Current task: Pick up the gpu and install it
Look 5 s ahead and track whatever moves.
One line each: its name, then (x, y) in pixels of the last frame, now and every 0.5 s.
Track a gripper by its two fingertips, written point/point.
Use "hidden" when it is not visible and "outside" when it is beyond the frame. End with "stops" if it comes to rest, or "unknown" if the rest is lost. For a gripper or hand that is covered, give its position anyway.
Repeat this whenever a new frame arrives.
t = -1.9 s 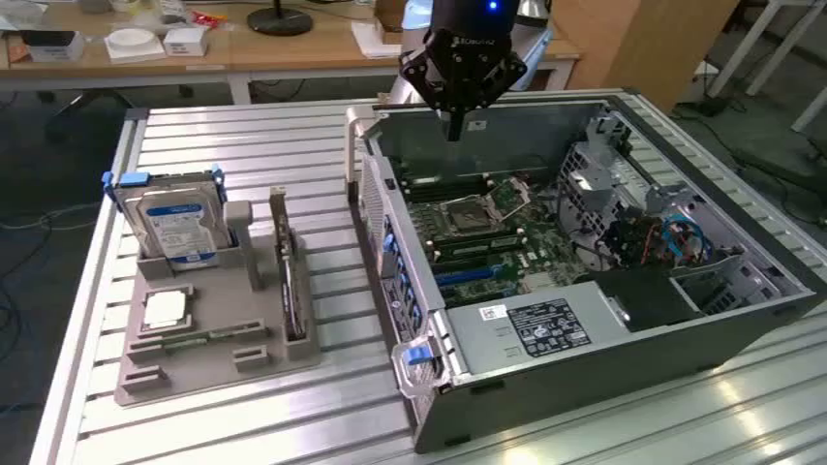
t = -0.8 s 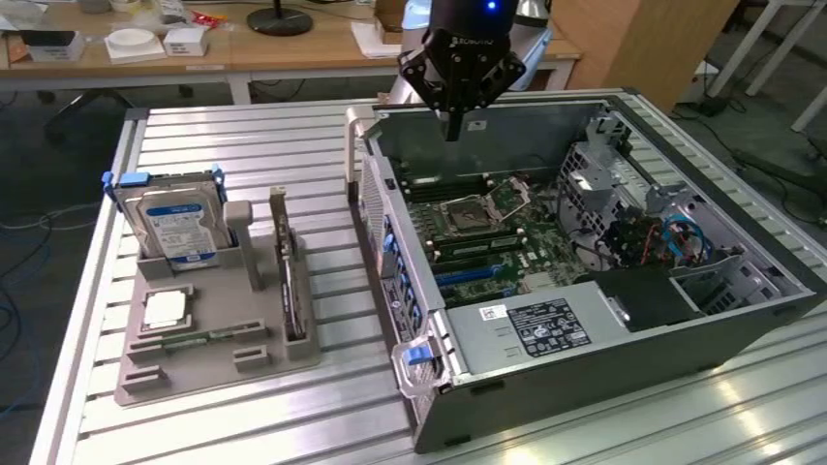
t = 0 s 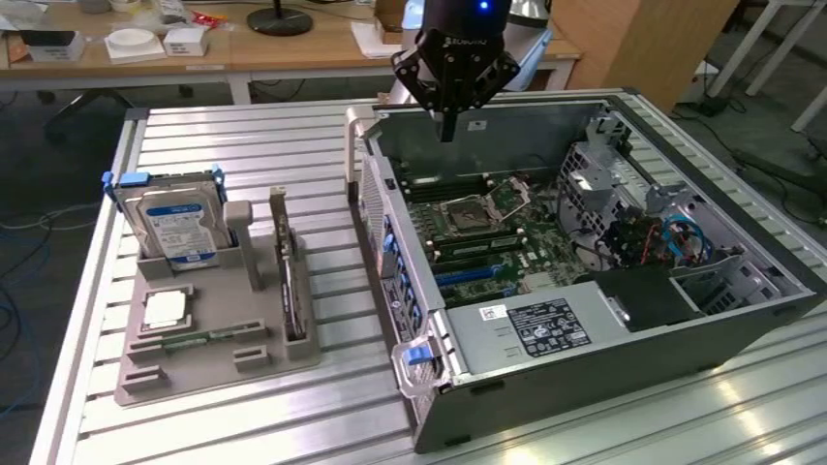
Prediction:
gripper: (443, 140)/(442, 140) (438, 141)/(438, 141) (434, 141)/(434, 141) (430, 141)/(430, 141) (427, 142)/(427, 142) (423, 142)/(423, 142) (419, 142)/(419, 142) (416, 143)/(416, 143) (412, 143)/(412, 143) (408, 143)/(408, 143) (404, 144)/(404, 144)

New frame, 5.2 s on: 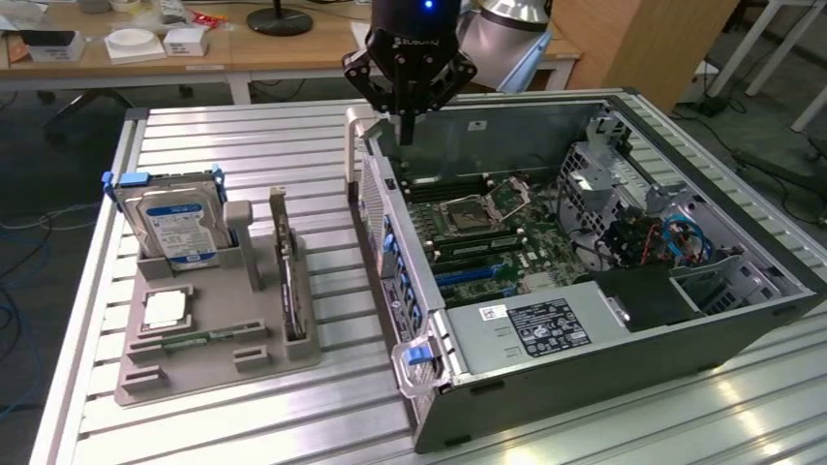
gripper: (403, 144)/(403, 144) (399, 144)/(399, 144) (394, 145)/(394, 145) (389, 145)/(389, 145) (383, 146)/(383, 146) (377, 146)/(377, 146) (372, 147)/(371, 147) (366, 147)/(366, 148) (361, 148)/(360, 148) (355, 149)/(355, 149) (349, 149)/(348, 149)

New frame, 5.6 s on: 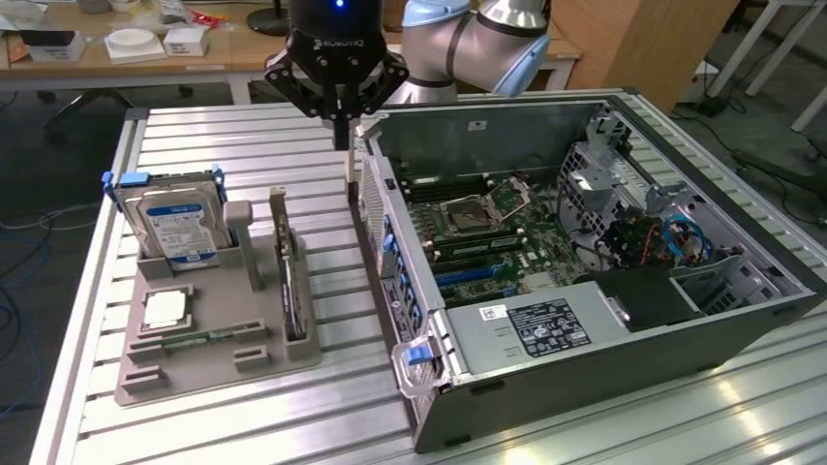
gripper: (342, 150)/(341, 150) (336, 150)/(336, 150) (330, 151)/(330, 151) (325, 152)/(325, 152) (319, 152)/(319, 152) (314, 153)/(314, 153) (308, 153)/(308, 153) (302, 154)/(302, 154) (296, 155)/(296, 155) (290, 155)/(290, 155) (284, 156)/(284, 156)

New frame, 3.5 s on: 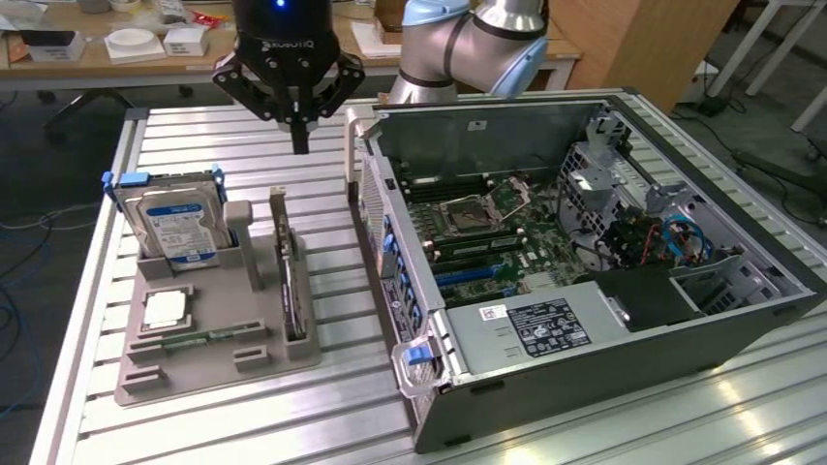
gripper: (302, 154)/(302, 154) (296, 155)/(296, 155) (290, 155)/(290, 155) (284, 156)/(284, 156) (279, 156)/(278, 156) (273, 157)/(273, 157) (267, 158)/(267, 158) stops

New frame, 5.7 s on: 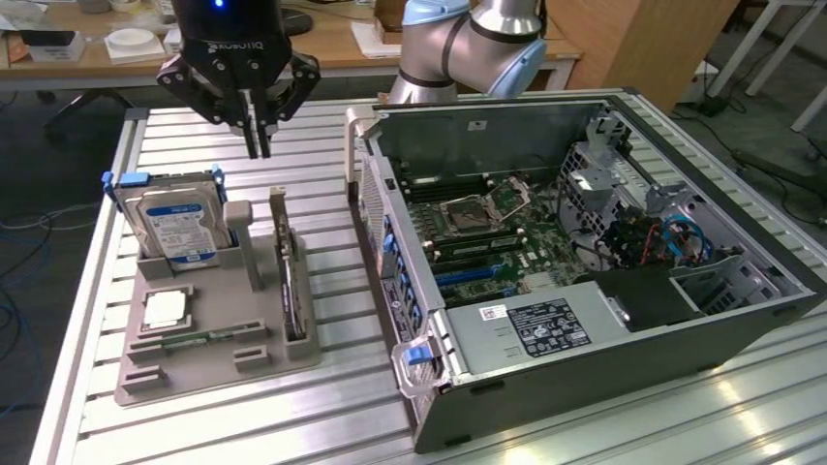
gripper: (263, 158)/(260, 158) (272, 158)/(250, 159) (283, 155)/(238, 158) (287, 159)/(235, 163) (288, 163)/(236, 168) (290, 164)/(239, 169) (292, 166)/(241, 171) (293, 168)/(241, 174) (293, 171)/(242, 176) stops

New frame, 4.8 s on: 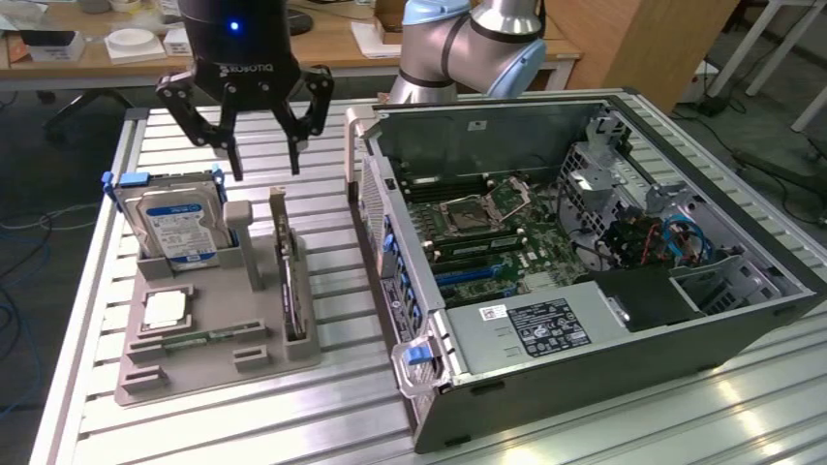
gripper: (293, 175)/(243, 180) (294, 178)/(243, 183) (294, 181)/(244, 186) (295, 187)/(245, 192) (295, 193)/(246, 198) (296, 197)/(248, 203) (296, 198)/(248, 204) (296, 200)/(249, 206) (296, 202)/(249, 208) stops

